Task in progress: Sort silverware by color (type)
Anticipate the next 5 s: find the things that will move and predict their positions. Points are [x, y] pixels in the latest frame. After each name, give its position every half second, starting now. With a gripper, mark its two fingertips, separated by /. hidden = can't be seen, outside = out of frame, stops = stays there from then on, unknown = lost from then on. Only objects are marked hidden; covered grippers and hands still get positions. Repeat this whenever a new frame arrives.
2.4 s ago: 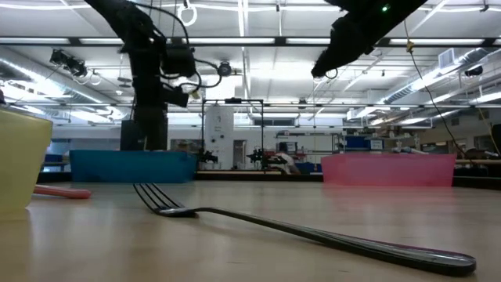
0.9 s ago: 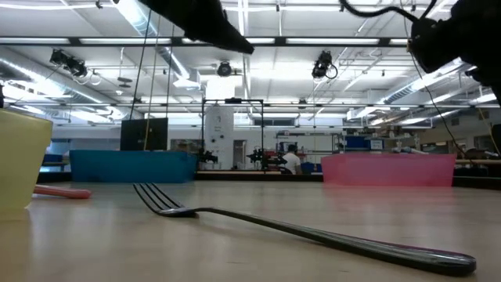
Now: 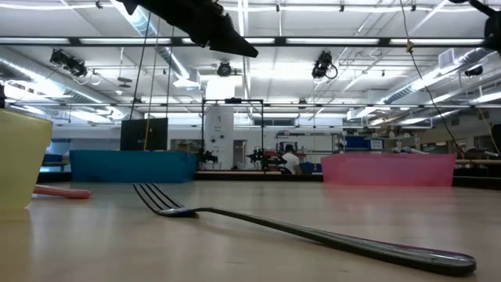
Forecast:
robot's left gripper: [256, 52]/[257, 53] [252, 60]/[252, 61] [246, 70]/[246, 70] [243, 73]/[242, 73] [239, 77]/[239, 77] [239, 77]/[239, 77] [242, 75]/[241, 75] stops

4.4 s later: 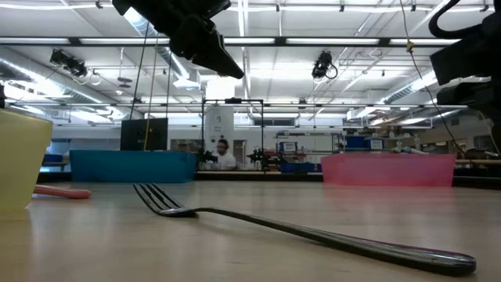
pink-handled utensil: hidden hidden hidden hidden [492, 203] [465, 199] [448, 187] [428, 138] [407, 121] [384, 133] hidden
robot's left gripper: [242, 73]/[242, 74] [242, 73]/[242, 74] [242, 73]/[242, 74] [242, 73]/[242, 74] [243, 73]/[242, 74] [242, 74]/[241, 74] [242, 74]/[241, 74] [240, 77]/[240, 76] [237, 79]/[237, 78] [237, 79]/[236, 77] [228, 72]/[225, 68]
robot's right gripper: outside outside outside outside outside outside/[496, 212] [480, 202]/[479, 201] [429, 138]/[430, 137] [413, 120]/[413, 120] [384, 128]/[384, 128] [392, 157]/[393, 156]

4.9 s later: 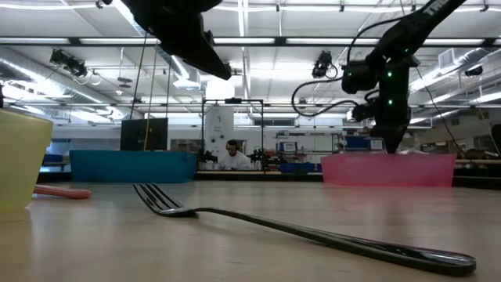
silver metal fork: [305, 231] [305, 231] [305, 231] [305, 231] [305, 231] [305, 231] [301, 231] [297, 224] [267, 168] [219, 89] [181, 81]
robot's left gripper: [229, 73]/[227, 70] [206, 75]/[201, 69] [202, 74]/[196, 68] [204, 59]/[195, 50] [213, 95]/[199, 84] [210, 155]/[190, 147] [219, 202]/[199, 200] [216, 229]/[208, 231] [216, 173]/[215, 173] [206, 65]/[205, 65] [170, 72]/[169, 71]
robot's right gripper: [391, 154]/[392, 153] [393, 164]/[394, 162] [390, 164]/[393, 161] [375, 138]/[379, 135] [359, 116]/[363, 116] [352, 113]/[358, 114] [348, 108]/[354, 111] [347, 107]/[353, 109] [347, 106]/[353, 109] [348, 105]/[353, 108] [348, 102]/[353, 106]

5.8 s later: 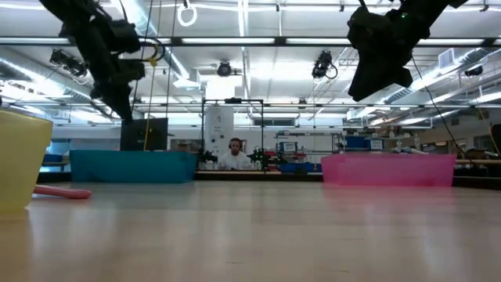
robot's left gripper: [130, 120]/[130, 120] [132, 152]/[133, 152] [134, 161]/[136, 160] [146, 137]/[149, 135] [169, 102]/[169, 96] [161, 51]/[153, 36] [154, 38]/[143, 21] [158, 36]/[147, 19] stops
robot's right gripper: [351, 95]/[355, 100] [349, 92]/[354, 98] [349, 92]/[354, 98] [379, 69]/[384, 81] outside outside outside outside outside outside outside

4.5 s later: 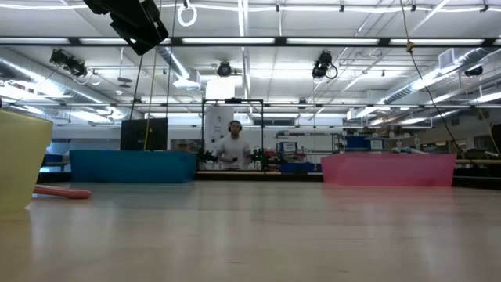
iridescent purple fork: hidden hidden hidden hidden hidden [387, 72] [336, 49] [312, 45] [305, 51] [258, 66] [212, 78]
robot's left gripper: [158, 36]/[148, 19] [158, 36]/[147, 19] [160, 33]/[149, 18] [160, 34]/[149, 18] [168, 27]/[157, 11] [237, 30]/[233, 13] [288, 16]/outside [289, 27]/[294, 13] [291, 20]/[292, 19] [279, 33]/[279, 32] outside
robot's right gripper: outside outside outside outside outside [366, 64]/[367, 65] [315, 28]/[315, 29] [302, 38]/[303, 39] [300, 44]/[300, 44] [308, 34]/[310, 42] [315, 22]/[316, 31]

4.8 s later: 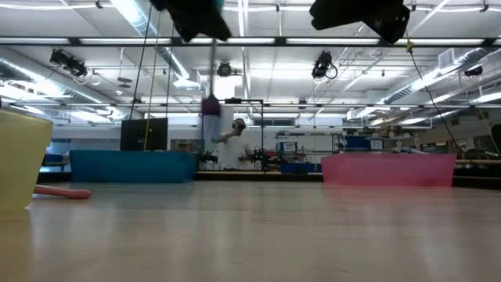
pink-handled utensil: [34, 190] [34, 190] [34, 190] [34, 190] [34, 190] [34, 190] [34, 190] [34, 190] [35, 190] [38, 190] [52, 190]
robot's left gripper: [233, 29]/[233, 28] outside outside outside outside outside [69, 84]/[53, 85] [61, 111]/[50, 110] [15, 167]/outside [5, 184]/outside [21, 192]/[14, 192]
robot's right gripper: [314, 19]/[316, 29] [314, 23]/[316, 32] [314, 24]/[316, 33] [315, 24]/[316, 33] [315, 24]/[316, 33] [316, 24]/[317, 33] [318, 23]/[319, 32] [327, 15]/[327, 26] [323, 15]/[324, 25] stops

